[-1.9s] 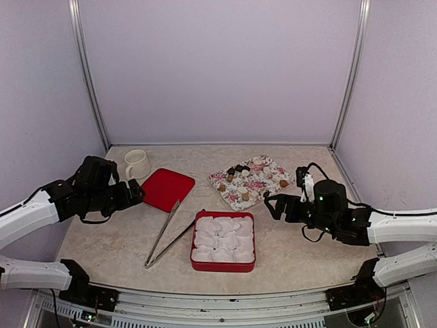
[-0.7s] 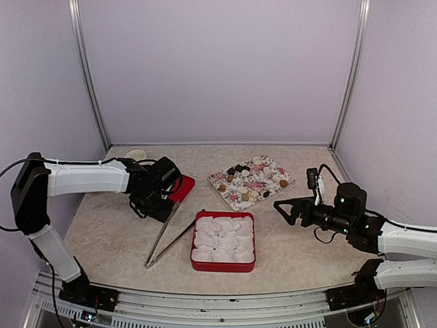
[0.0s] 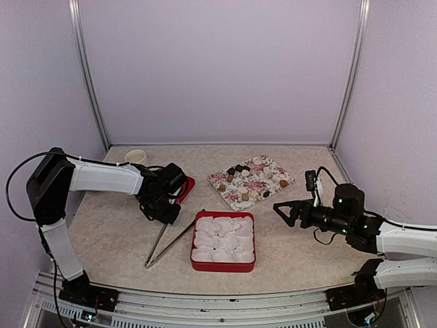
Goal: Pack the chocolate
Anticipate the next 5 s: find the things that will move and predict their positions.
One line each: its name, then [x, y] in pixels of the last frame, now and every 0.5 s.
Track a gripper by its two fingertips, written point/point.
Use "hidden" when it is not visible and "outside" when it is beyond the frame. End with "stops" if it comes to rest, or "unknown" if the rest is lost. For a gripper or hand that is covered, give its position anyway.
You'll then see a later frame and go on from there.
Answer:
metal tongs: [171, 234] [168, 226] [170, 183] [183, 166] [190, 163] [194, 160] [192, 169] [188, 172] [189, 170] [217, 154] [210, 164]
robot's left gripper: [166, 219]/[170, 220] [163, 214]/[164, 214] [156, 169]/[157, 169] [184, 149]/[184, 149] [186, 139]/[186, 138] [192, 142]/[192, 142] [183, 151]/[183, 151] [181, 152]/[181, 152] [184, 154]/[185, 155] [181, 162]/[189, 160] [204, 172]/[208, 184]
robot's right gripper: [275, 206]/[290, 204] [273, 208]/[289, 206] [272, 191]/[287, 188] [248, 194]/[253, 184] [211, 203]/[211, 186] [198, 206]/[196, 190] [196, 204]/[192, 196] [196, 205]/[190, 197] [196, 203]/[193, 197] [222, 178]/[222, 175] [223, 195]/[219, 191]

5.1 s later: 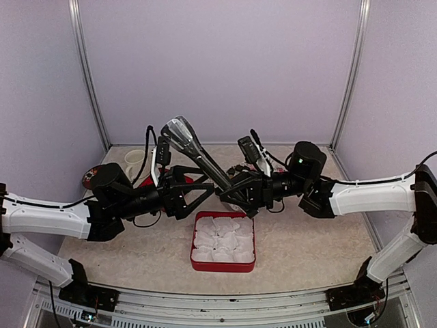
metal tongs: [208, 166] [201, 172] [195, 174] [190, 175] [190, 175] [188, 177] [189, 179] [191, 175] [189, 176] [185, 176] [183, 174]
robot's left gripper: [210, 173]/[213, 187] [209, 163]/[211, 172] [205, 162]/[208, 166] [204, 163]/[205, 166] [203, 163]/[205, 166] [198, 161]/[201, 164] [185, 158]/[194, 168] [197, 183]/[202, 188] [197, 182]/[199, 185] [194, 179]/[196, 182] [195, 178]/[197, 181]
robot's right gripper: [220, 197]/[217, 192] [214, 203]/[209, 198] [210, 198]/[207, 191] [206, 194]/[203, 187] [193, 203]/[190, 194] [182, 208]/[180, 201] [190, 210]/[189, 207] [193, 209]/[193, 207] [197, 214]/[193, 204] [190, 209]/[186, 202] [188, 201]/[185, 198]

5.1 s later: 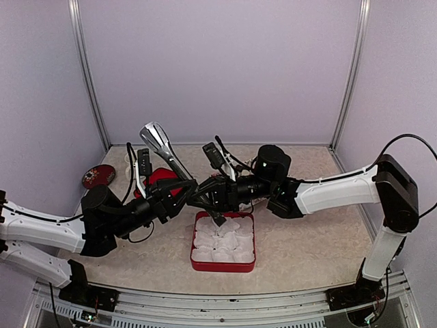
metal tongs: [183, 174] [215, 171] [244, 175] [261, 185] [266, 190] [268, 198] [269, 196] [270, 195] [269, 195] [268, 193] [268, 186]
robot's left gripper: [193, 179]/[196, 183] [174, 176]/[183, 183] [155, 173]/[166, 175] [152, 176]/[165, 176] [153, 180]/[166, 180] [154, 183]/[166, 183] [152, 183]/[164, 183] [151, 182]/[163, 182] stops
robot's right gripper: [188, 200]/[186, 198] [218, 185]/[220, 182] [256, 196]/[263, 191] [267, 201]/[275, 196] [272, 207]/[279, 203] [272, 210]/[279, 206] [273, 210]/[279, 205] [276, 206]/[281, 203] [275, 206]/[281, 202] [274, 205]/[279, 202] [273, 200]/[277, 197]

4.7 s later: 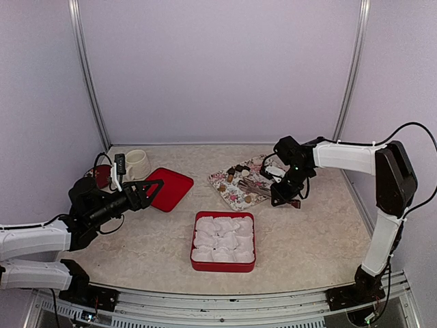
metal tongs: [268, 193] [268, 183] [268, 183] [265, 188] [263, 193] [264, 194] [265, 193] [262, 183] [252, 196] [250, 232] [250, 249]
round white chocolate: [244, 189] [244, 189] [244, 189] [244, 189] [244, 189] [242, 186] [241, 184] [234, 172] [215, 185] [208, 225] [209, 247]
robot's left gripper: [151, 182]/[162, 181] [151, 181]/[162, 180] [151, 181]/[161, 180] [151, 181]/[161, 180] [149, 180]/[160, 179] [149, 180]/[160, 179] [147, 180]/[159, 178] [147, 180]/[159, 179] [146, 173]/[158, 172] stops
robot's right gripper: [274, 204]/[278, 201] [274, 195]/[278, 192] [274, 195]/[278, 193] [271, 203]/[276, 200] [268, 207]/[277, 202] [270, 206]/[277, 202] [271, 206]/[274, 204] [271, 193]/[275, 190] [258, 206]/[260, 203] [265, 255]/[266, 251] [261, 264]/[263, 259]

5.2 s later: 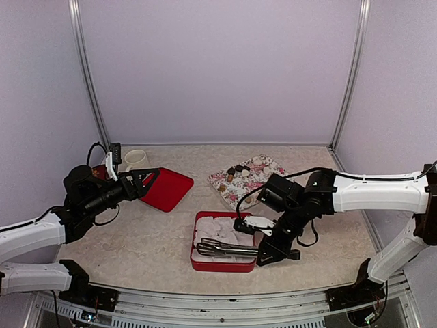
metal tongs: [247, 251] [244, 248] [260, 199] [275, 180] [271, 185] [266, 183] [266, 181] [268, 178] [268, 174] [267, 222] [268, 251]
white chocolate piece: [245, 173] [245, 173] [245, 173] [245, 173] [245, 173] [245, 173] [245, 170] [244, 164] [236, 157] [227, 211] [227, 243]
robot's right gripper: [259, 264]/[261, 258] [256, 263]/[259, 256] [268, 215]/[274, 210] [278, 193]/[286, 189] [274, 199]/[282, 196] [268, 198]/[276, 194] [268, 195]/[273, 193] [273, 190]/[278, 188] [275, 187]/[279, 185] [276, 234]/[279, 230] [280, 266]/[282, 263]

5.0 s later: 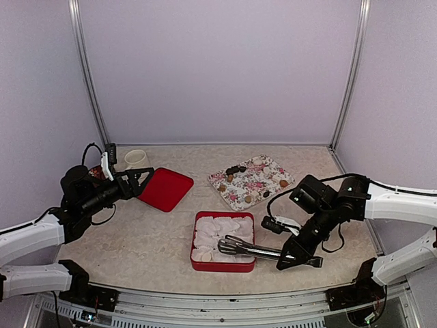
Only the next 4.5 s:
metal tongs: [268, 254] [264, 255] [262, 257] [275, 222] [289, 186] [292, 179] [287, 177] [284, 177] [283, 179] [287, 170]
white chocolate piece: [227, 246] [223, 249] [222, 253] stops
white chocolate piece: [267, 170] [267, 170] [267, 170] [267, 170] [267, 170] [267, 170] [267, 170] [267, 170] [266, 169] [266, 157]
robot's right gripper: [279, 268]/[281, 264] [273, 270]/[277, 265] [272, 272]/[276, 267] [270, 254]/[275, 249] [292, 190]/[299, 187] [296, 194]/[305, 192] [289, 190]/[297, 187] [285, 193]/[292, 191] [286, 192]/[290, 191] [289, 179]/[294, 178]

